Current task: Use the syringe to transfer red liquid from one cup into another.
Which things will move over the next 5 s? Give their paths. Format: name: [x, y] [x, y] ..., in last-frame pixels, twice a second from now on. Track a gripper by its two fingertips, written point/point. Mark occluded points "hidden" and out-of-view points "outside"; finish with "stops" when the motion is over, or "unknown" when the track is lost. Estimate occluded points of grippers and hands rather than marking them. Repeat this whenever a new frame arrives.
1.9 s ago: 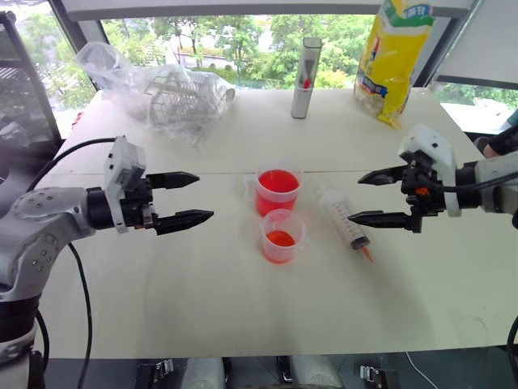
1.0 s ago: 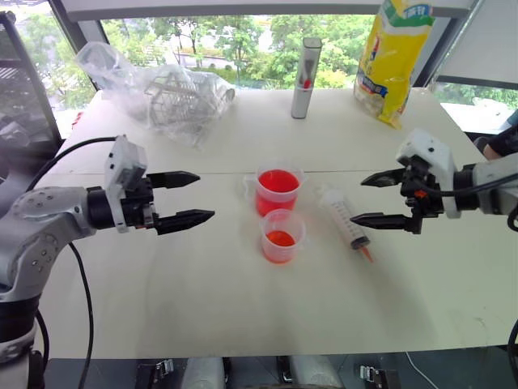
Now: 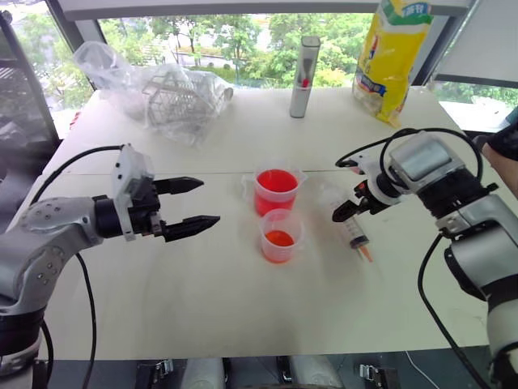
clear plastic syringe: [344, 220] [346, 218] [350, 193] [311, 92] [288, 123] [276, 147] [278, 151] [274, 155] [272, 156] [276, 154] [276, 154]
left gripper: [204, 182]/[220, 218] [202, 180]/[219, 216] [202, 173]/[219, 209] [200, 144]/[217, 177] [208, 125]/[225, 158] [234, 102]/[251, 131] [251, 99]/[266, 128] [248, 96]/[259, 124] [260, 92]/[271, 121] [277, 103]/[282, 118] [282, 112]/[285, 117]
right gripper: [350, 206]/[333, 219] [345, 204]/[331, 216] [346, 179]/[333, 188] [314, 81]/[292, 95] [292, 113]/[270, 125] [280, 137]/[261, 150] [281, 141]/[262, 154] [277, 144]/[259, 158] [275, 146]/[257, 159] [279, 144]/[260, 157] [280, 144]/[261, 157]

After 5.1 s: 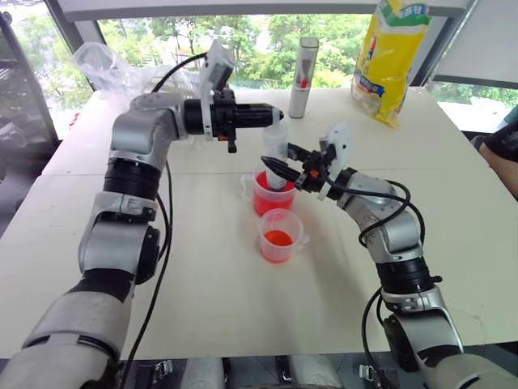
clear plastic syringe: [276, 154] [276, 148] [275, 148] [275, 148] [273, 149] [269, 143] [279, 149] [291, 164] [287, 175] stops
left gripper: [282, 113]/[284, 117] [282, 105]/[284, 109] [280, 103]/[283, 107] [281, 100]/[284, 104] [272, 88]/[283, 106] [216, 99]/[232, 122] [207, 100]/[224, 123] [221, 96]/[238, 120] [258, 81]/[265, 109] [280, 102]/[285, 136] [295, 105]/[299, 131]
right gripper: [279, 144]/[261, 157] [279, 139]/[261, 151] [278, 143]/[260, 155] [279, 145]/[261, 157] [277, 147]/[259, 160] [274, 142]/[254, 156] [283, 149]/[263, 165] [294, 165]/[273, 182] [290, 173]/[269, 190] stops

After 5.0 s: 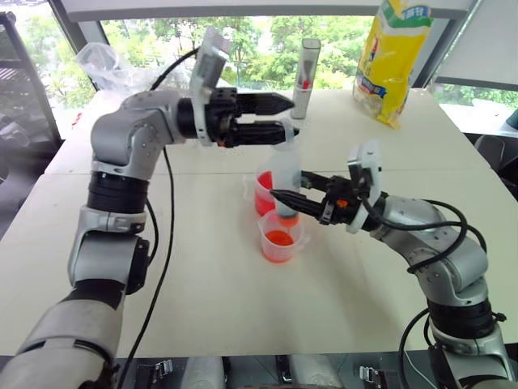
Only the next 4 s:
clear plastic syringe: [287, 177] [290, 177] [287, 177] [284, 181] [281, 181] [282, 176] [301, 152] [334, 157] [346, 204]
left gripper: [295, 105]/[299, 131] [301, 122]/[305, 129] [298, 125]/[302, 130] [296, 130]/[299, 139] [291, 122]/[294, 141] [253, 111]/[263, 140] [221, 123]/[236, 149] [223, 136]/[239, 164] [223, 148]/[239, 176]
right gripper: [290, 175]/[270, 191] [293, 174]/[272, 190] [290, 173]/[270, 189] [288, 173]/[266, 189] [285, 174]/[263, 189] [285, 167]/[263, 182] [302, 142]/[283, 153] [329, 144]/[317, 152] [340, 188]/[328, 198]

